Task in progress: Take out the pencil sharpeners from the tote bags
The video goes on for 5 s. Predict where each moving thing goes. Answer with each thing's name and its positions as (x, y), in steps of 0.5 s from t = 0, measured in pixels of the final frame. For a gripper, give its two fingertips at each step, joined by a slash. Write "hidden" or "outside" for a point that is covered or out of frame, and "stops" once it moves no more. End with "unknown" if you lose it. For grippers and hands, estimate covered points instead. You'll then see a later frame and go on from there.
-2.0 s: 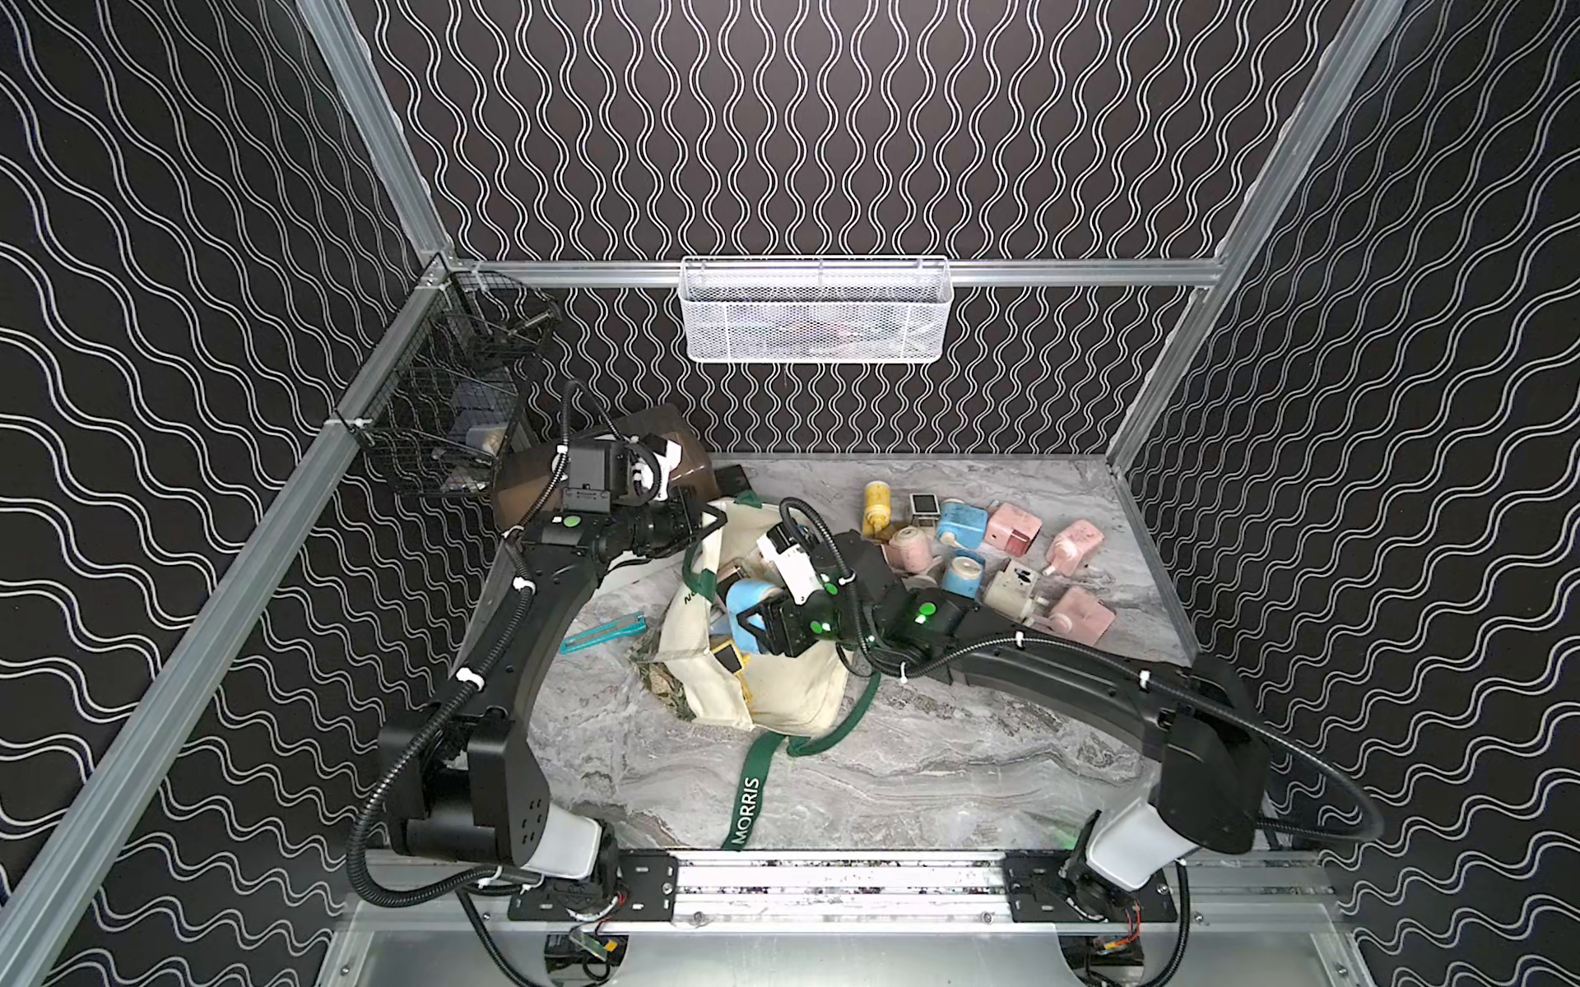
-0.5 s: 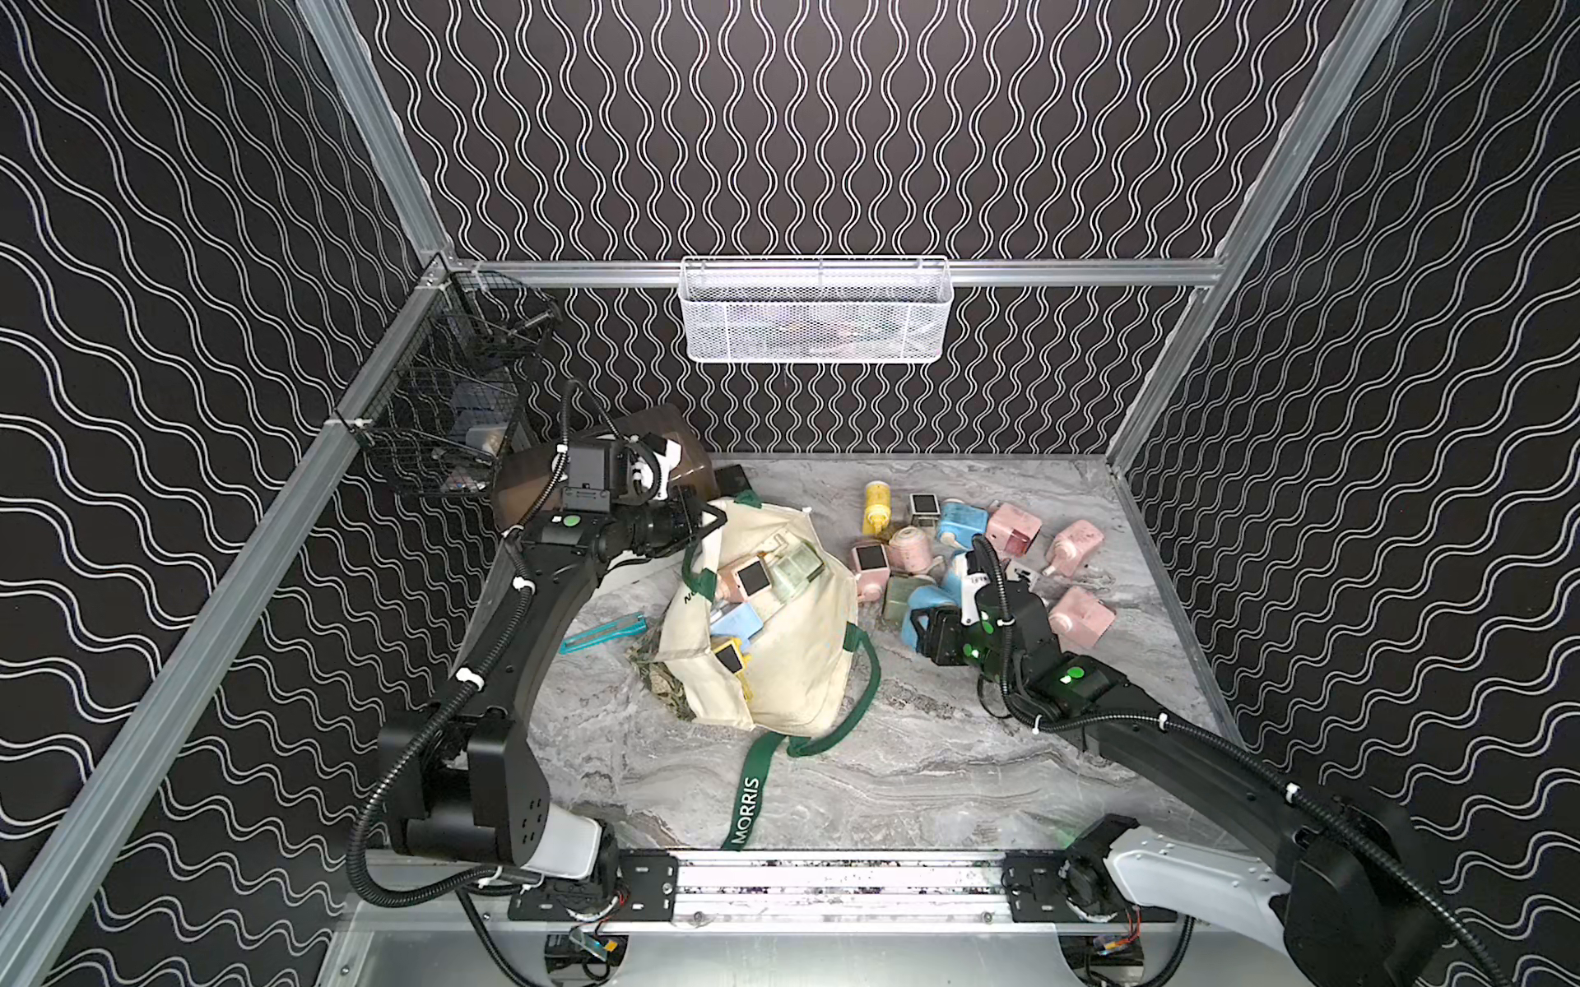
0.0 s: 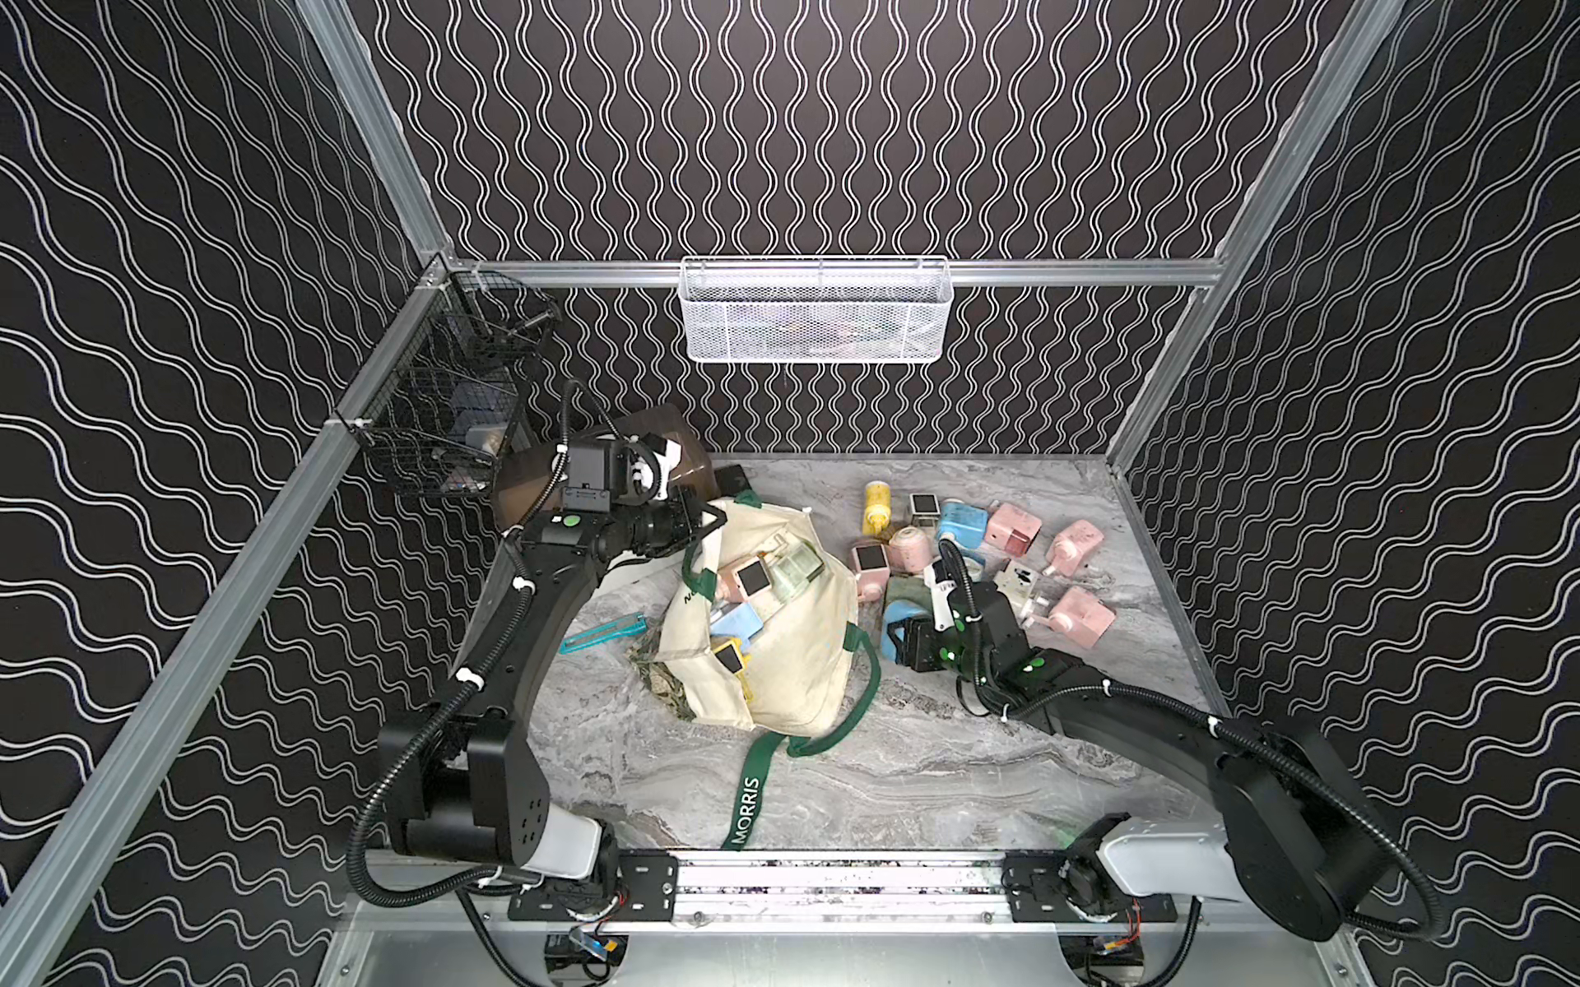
round blue pencil sharpener: (906, 627) (889, 624) (878, 614) (876, 612) (876, 612) hidden (876, 612) hidden hidden hidden hidden
robot's right gripper: (890, 629)/(921, 626) (872, 629)/(901, 625) (862, 614)/(898, 607) (866, 607)/(913, 595) (893, 591)/(939, 584) (783, 651)/(818, 621) (732, 621)/(782, 598) (735, 591)/(782, 576) (731, 591)/(759, 580) (733, 592)/(763, 577) (754, 609)/(783, 590)

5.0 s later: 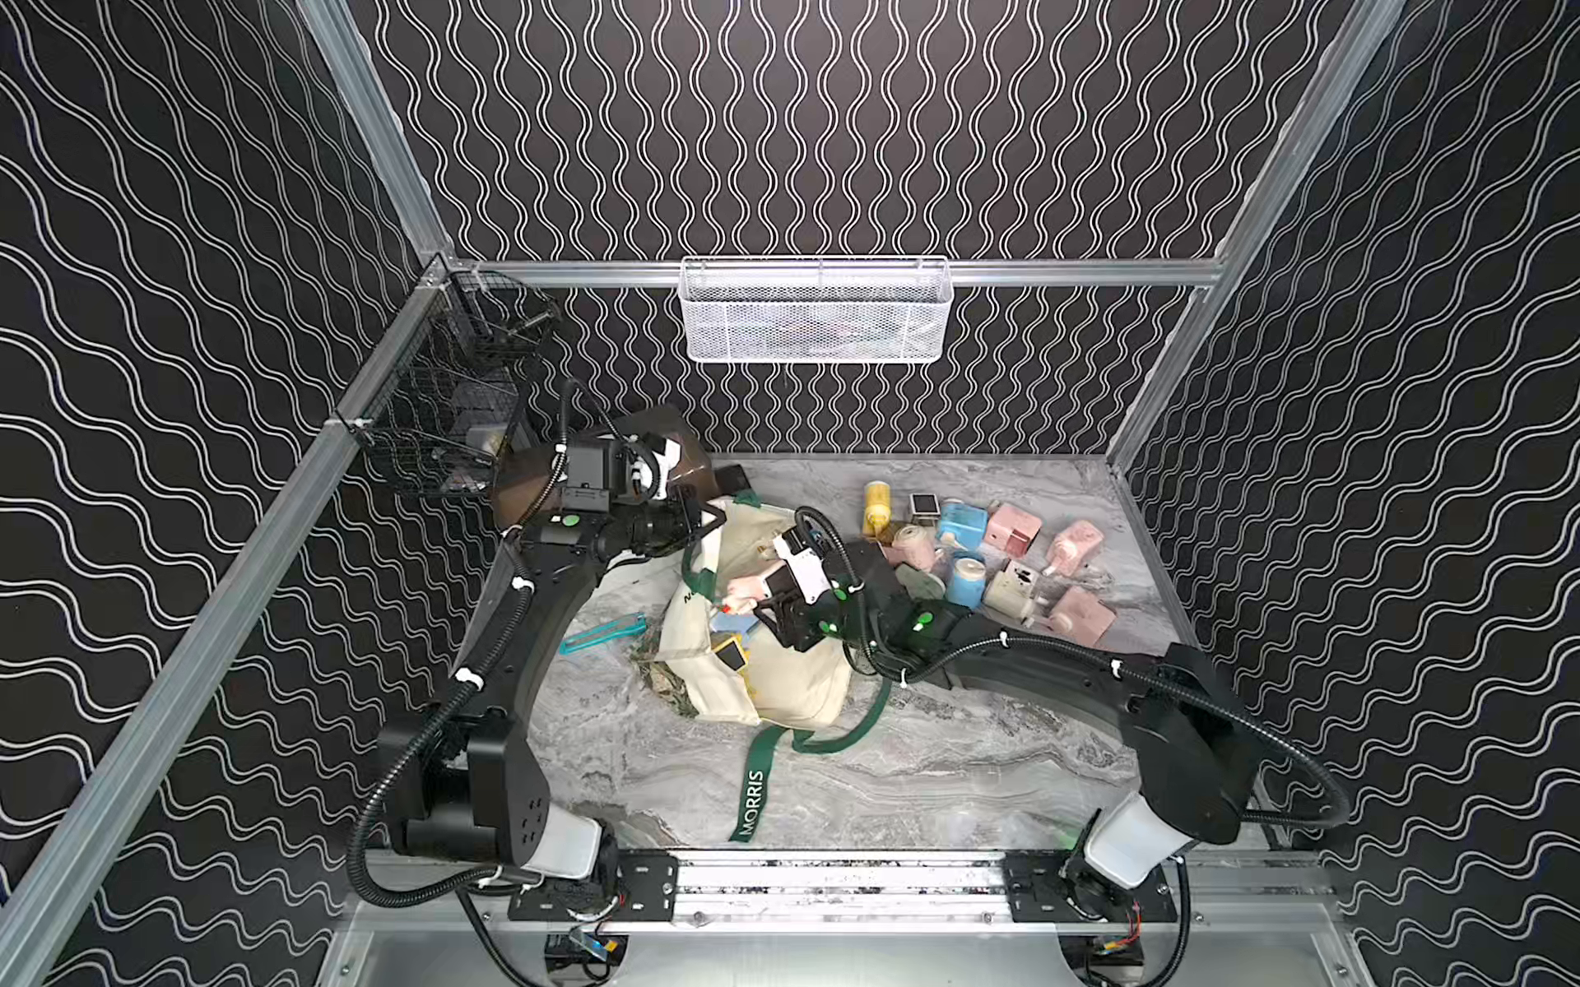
pink pencil sharpener with black panel: (760, 590) (797, 600) (869, 585) (936, 589) (964, 599) (965, 614) (953, 629) (951, 642) (957, 670) stops
robot's right gripper: (754, 609)/(783, 590) (789, 620)/(817, 598) (863, 615)/(895, 593) (932, 604)/(970, 600) (952, 610)/(991, 614) (953, 616)/(992, 621) (947, 627)/(985, 632) (938, 629)/(986, 636) (939, 617)/(994, 626) (862, 623)/(905, 609) (835, 613)/(850, 609)

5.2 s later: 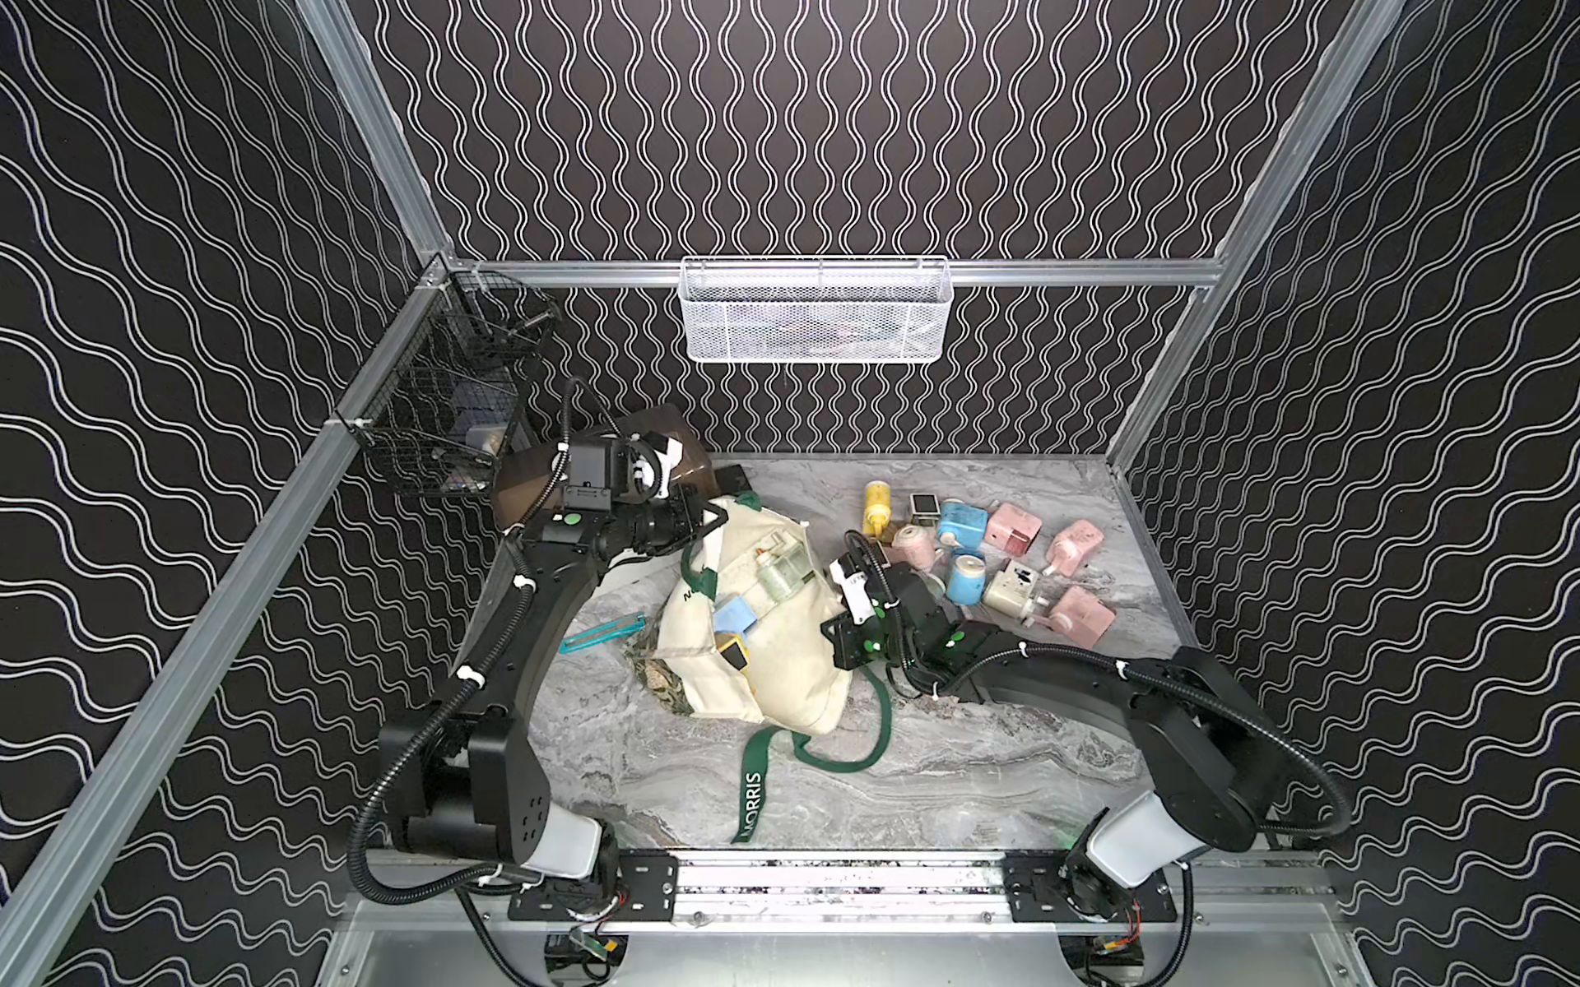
boxy yellow pencil sharpener: (733, 654) (723, 645) (718, 642) (718, 642) (716, 638) (717, 631) (722, 625) (747, 627) (807, 625) (905, 601) (985, 585)
robot's right gripper: (821, 630)/(822, 629) (789, 662)/(807, 650) (813, 648)/(846, 622) (741, 659)/(765, 639) (702, 668)/(741, 637) (682, 664)/(722, 634) (703, 656)/(729, 637) (734, 659)/(761, 636) (792, 661)/(820, 636) (883, 627)/(921, 613) (986, 609)/(1026, 619)

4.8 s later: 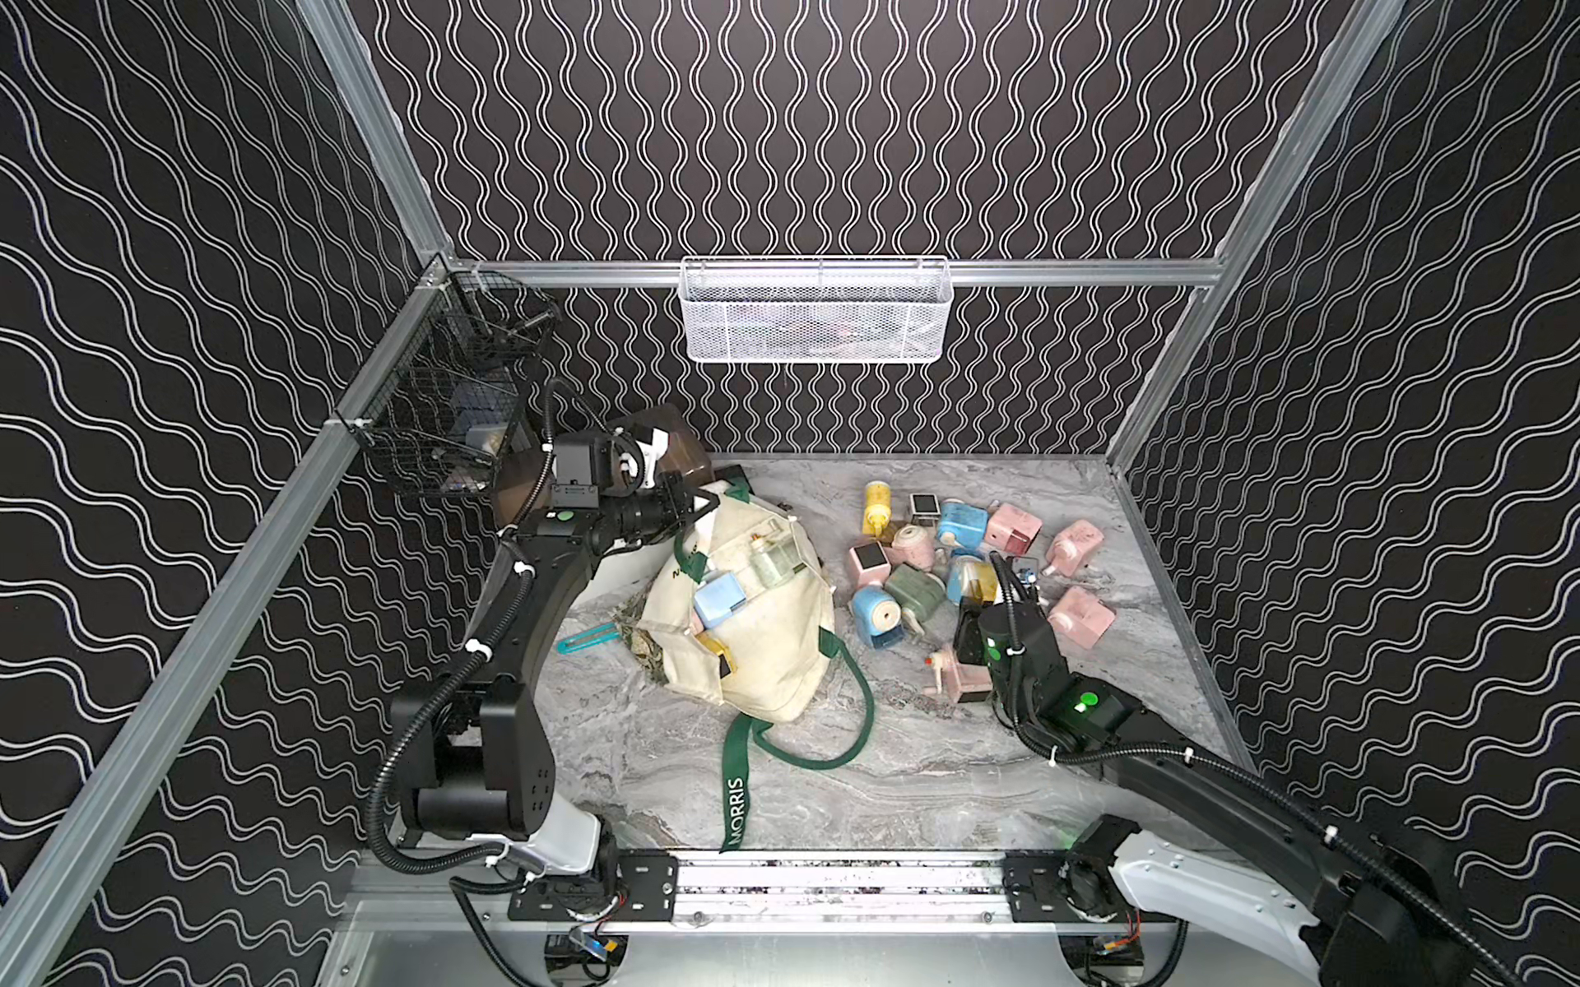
boxy yellow pencil sharpener: (985, 585) hidden hidden hidden hidden hidden (1017, 644) stops
robot's left gripper: (717, 500)/(718, 500) (717, 501)/(718, 501) (717, 501)/(718, 501) (717, 501)/(718, 501) (718, 502)/(719, 501) (718, 502)/(719, 501) (719, 501)/(720, 501) (722, 501)/(722, 501) (744, 511)/(745, 511) (755, 519)/(756, 519) (755, 519)/(756, 518)
robot's right gripper: (962, 601)/(1004, 605) (998, 620)/(1036, 635) (994, 629)/(1030, 645) (988, 623)/(1036, 647) (957, 609)/(1005, 621) (827, 643)/(862, 620) (749, 660)/(774, 641) (706, 697)/(737, 662) (703, 698)/(738, 656) (727, 652)/(775, 618) (713, 655)/(758, 621)

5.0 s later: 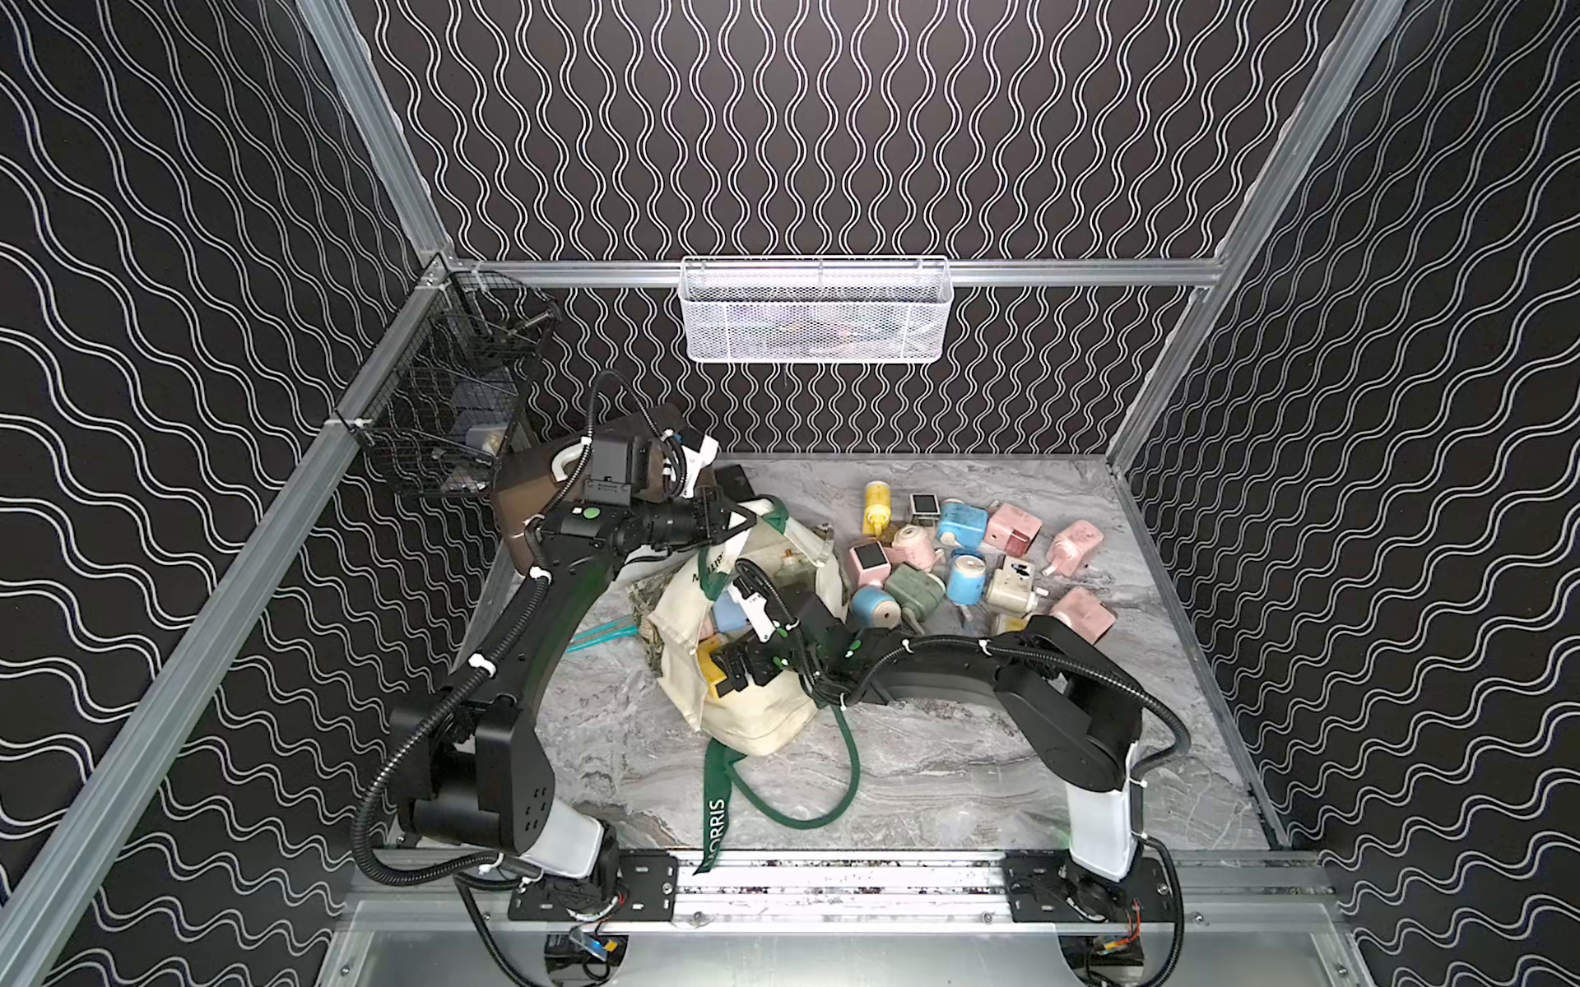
boxy blue pencil sharpener: (736, 609) (731, 600) (733, 589) (738, 589) (742, 599) (779, 610) (894, 590) hidden hidden hidden hidden
robot's right gripper: (713, 655)/(758, 621) (717, 621)/(768, 597) (715, 607)/(764, 584) (725, 612)/(761, 592) (722, 624)/(759, 602) (752, 656)/(790, 631) (837, 636)/(883, 612) (998, 596)/(1049, 615) (1068, 611)/(1112, 646) (1062, 624)/(1102, 660) (1046, 624)/(1093, 667)

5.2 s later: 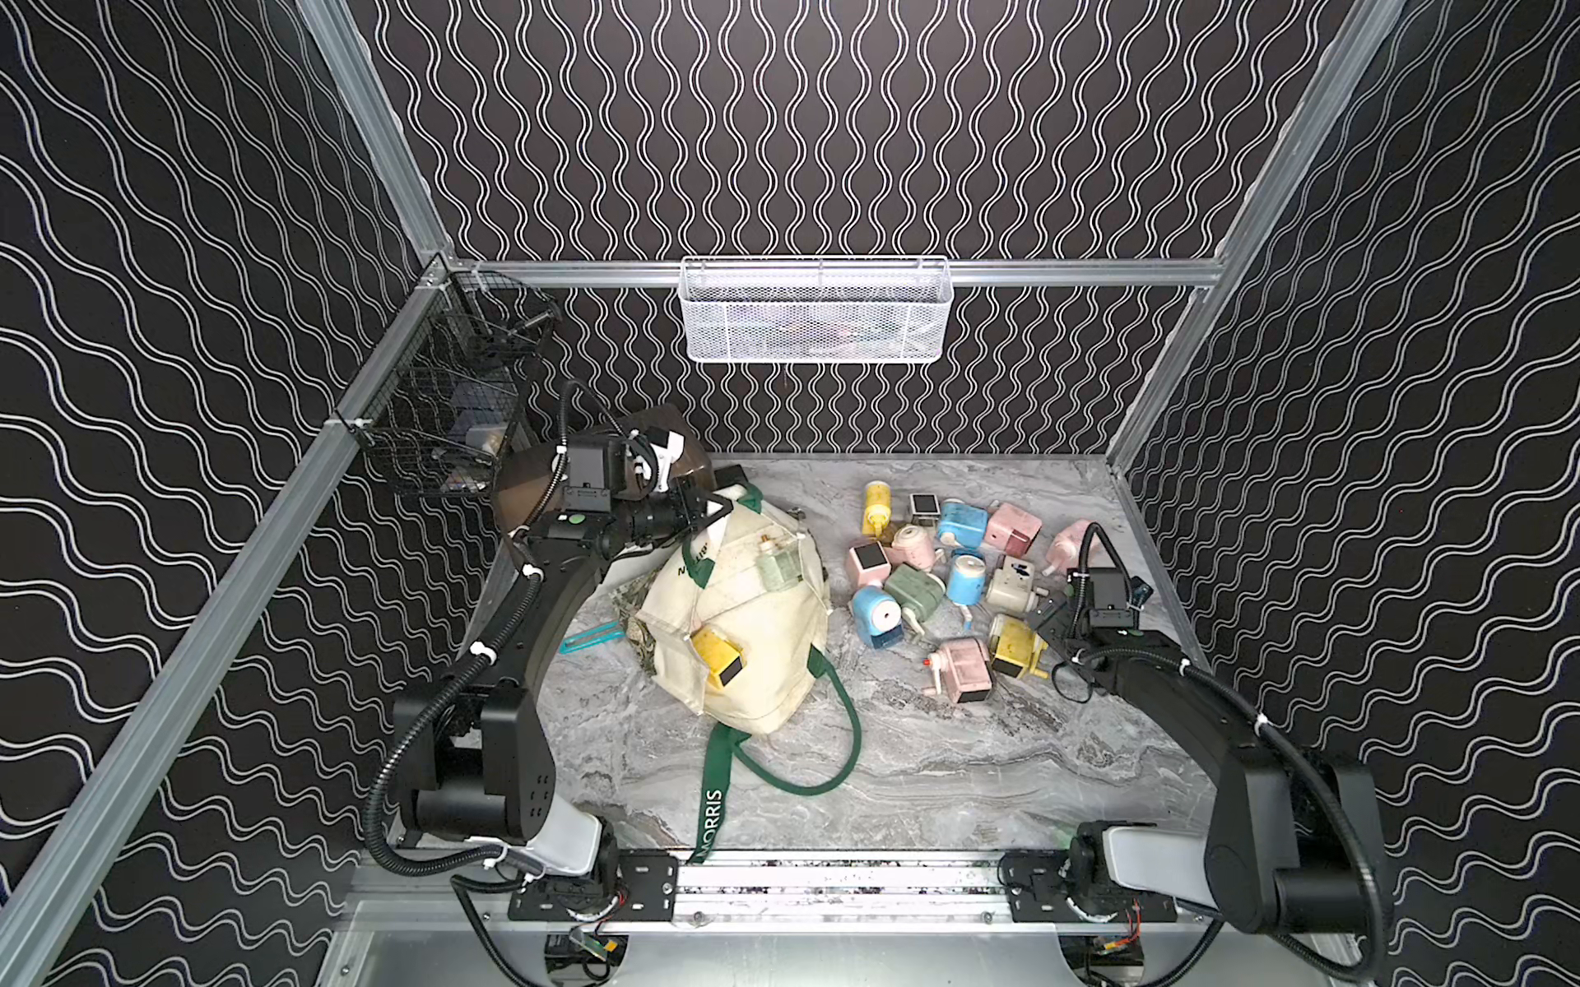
robot's right gripper: (1046, 616)/(1095, 661) (996, 584)/(1040, 607) (841, 627)/(879, 604) (760, 661)/(794, 628) (718, 682)/(757, 646) (709, 684)/(752, 645) (699, 667)/(739, 631) (702, 660)/(732, 632) (712, 666)/(747, 634) (707, 655)/(743, 620) (721, 657)/(745, 632)

